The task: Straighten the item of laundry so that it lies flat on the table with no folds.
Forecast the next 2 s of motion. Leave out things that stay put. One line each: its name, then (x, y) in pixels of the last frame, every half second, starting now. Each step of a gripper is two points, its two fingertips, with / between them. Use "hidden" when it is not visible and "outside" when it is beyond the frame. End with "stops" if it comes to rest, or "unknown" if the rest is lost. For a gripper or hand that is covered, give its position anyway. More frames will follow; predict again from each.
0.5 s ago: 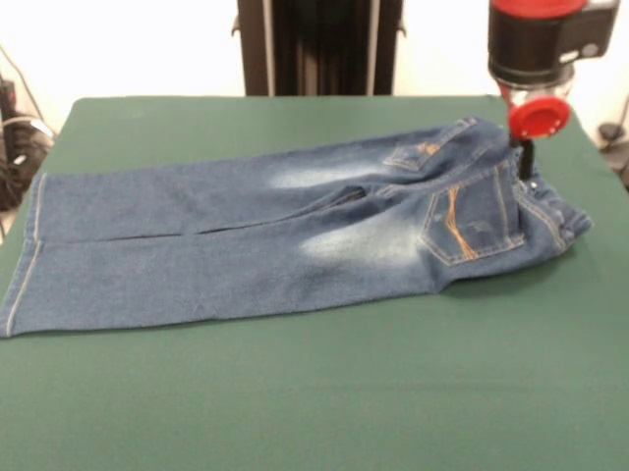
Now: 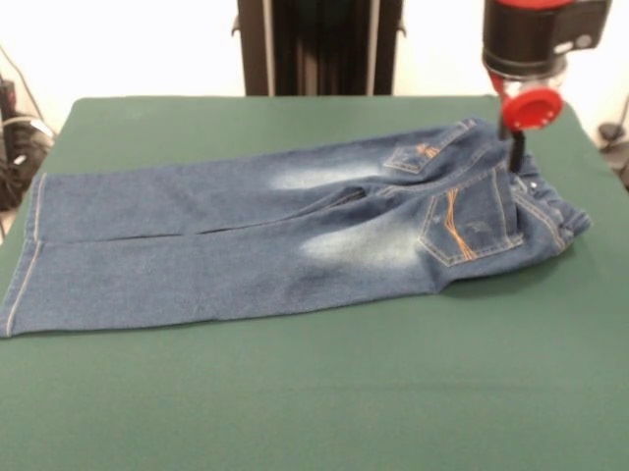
robot gripper: (514, 172)/(503, 139) (467, 133)/(455, 102) (466, 139)/(454, 106) (482, 153)/(469, 121) (503, 183)/(488, 150)

